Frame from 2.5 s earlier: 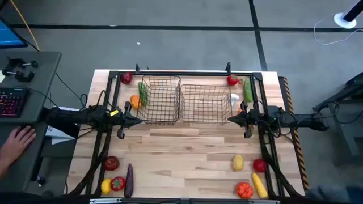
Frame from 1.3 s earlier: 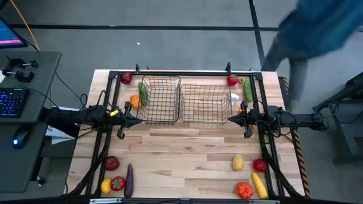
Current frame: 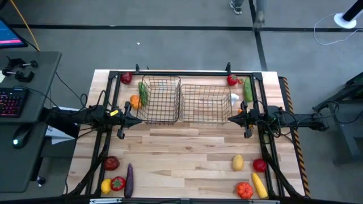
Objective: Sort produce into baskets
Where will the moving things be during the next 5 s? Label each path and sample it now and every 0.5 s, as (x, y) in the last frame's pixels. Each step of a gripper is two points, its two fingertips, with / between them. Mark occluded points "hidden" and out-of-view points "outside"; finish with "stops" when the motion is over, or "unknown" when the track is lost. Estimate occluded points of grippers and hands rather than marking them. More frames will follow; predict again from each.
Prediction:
robot's left gripper: (142, 122)/(142, 122) (142, 119)/(142, 119) (113, 84)/(113, 84) (116, 69)/(120, 71) (141, 68)/(146, 73) (157, 114)/(155, 119) (133, 155)/(135, 164) (129, 171)/(134, 179) (127, 171)/(135, 175) stops

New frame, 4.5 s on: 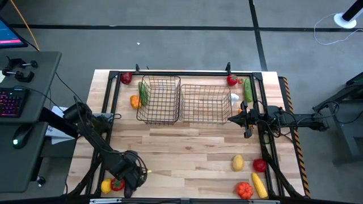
purple eggplant: (129, 181) (129, 182) (134, 178) (159, 151) (192, 107) (197, 110) stops
robot's left gripper: (126, 171)/(135, 174) (126, 171)/(136, 173) (133, 172)/(136, 173) (168, 141)/(170, 143) (194, 94)/(198, 98) (191, 105)/(193, 113) (171, 111)/(173, 116) (164, 90)/(168, 94) (164, 77)/(165, 83) (162, 79)/(161, 84) (162, 79)/(161, 84)
robot's right gripper: (228, 119)/(228, 119) (228, 119)/(228, 119) (228, 119)/(228, 119) (228, 119)/(228, 119) (228, 119)/(228, 119) (228, 119)/(228, 119) (228, 119)/(228, 119) (256, 85)/(256, 85) (250, 94)/(253, 93) (244, 111)/(255, 108) (246, 113)/(254, 108)

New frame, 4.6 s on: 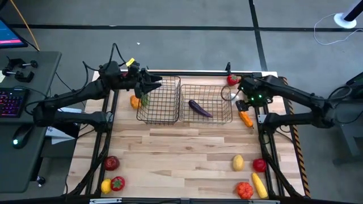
purple eggplant: (199, 108) (199, 108) (199, 108) (199, 108) (199, 108) (199, 108) (198, 108) (197, 108) (197, 108) (191, 109) (189, 109)
orange carrot: (245, 118) (245, 118) (245, 118) (245, 118) (244, 118) (244, 114) (245, 100) (238, 93) (218, 98) (202, 102) (200, 103)
robot's right gripper: (244, 110)/(254, 107) (247, 114)/(254, 109) (248, 120)/(253, 114) (244, 121)/(251, 117) (244, 118)/(249, 115) (244, 117)/(247, 116) (246, 102)/(248, 101) (231, 83)/(233, 82) (213, 98)/(215, 96) (210, 109)/(215, 103) (235, 145)/(244, 138)

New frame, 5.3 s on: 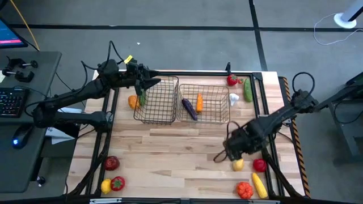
yellow potato: (238, 163) (238, 163) (238, 161) (238, 160) hidden (181, 89) (161, 97) (150, 99) (151, 92) stops
robot's left gripper: (161, 73)/(161, 79) (161, 74)/(161, 81) (161, 74)/(161, 81) (160, 72)/(161, 78) (154, 53)/(153, 58) (154, 58)/(151, 62) (144, 77)/(134, 85) (139, 80)/(129, 88) (144, 78)/(136, 85) (158, 82)/(152, 87) (166, 91)/(159, 96)
robot's right gripper: (239, 159)/(251, 154) (232, 168)/(244, 167) (234, 165)/(245, 165) (230, 159)/(237, 157) (204, 116)/(210, 111) (173, 91)/(178, 88) (153, 100)/(159, 94) (162, 105)/(169, 96) (207, 154)/(213, 142) (236, 190)/(248, 185) (240, 193)/(252, 188)

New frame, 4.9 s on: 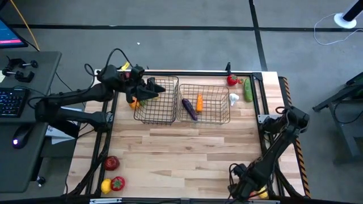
orange pumpkin: (246, 191) (246, 192) (245, 190) (239, 184) (218, 161) (214, 156) (215, 156) stops
robot's right gripper: (240, 194)/(253, 188) (241, 193)/(253, 188) (240, 192)/(253, 187) (230, 183)/(242, 178) (210, 161)/(221, 156) (208, 156)/(219, 152) (207, 159)/(217, 152) (207, 160)/(217, 151) (206, 160)/(217, 151) (208, 162)/(219, 154) (211, 162)/(221, 154)

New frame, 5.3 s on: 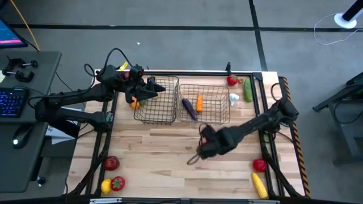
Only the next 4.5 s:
orange pumpkin: (208, 138) (197, 101) hidden (199, 113) stops
yellow corn cob: (259, 186) (259, 186) (259, 186) (259, 186) (259, 186) (259, 186) (259, 186) (255, 186) (226, 157) (200, 128)
robot's left gripper: (165, 90)/(158, 95) (164, 92)/(157, 97) (164, 93)/(157, 98) (165, 98)/(157, 105) (166, 101)/(160, 107) (167, 96)/(163, 101) (168, 94)/(164, 100) stops
robot's right gripper: (203, 146)/(213, 138) (191, 101)/(203, 94) (191, 98)/(204, 90) (197, 103)/(209, 94) (231, 165)/(243, 155) (251, 187)/(265, 179) (250, 188)/(264, 182) (251, 188)/(258, 185) (213, 171)/(216, 169) (198, 107)/(202, 104)

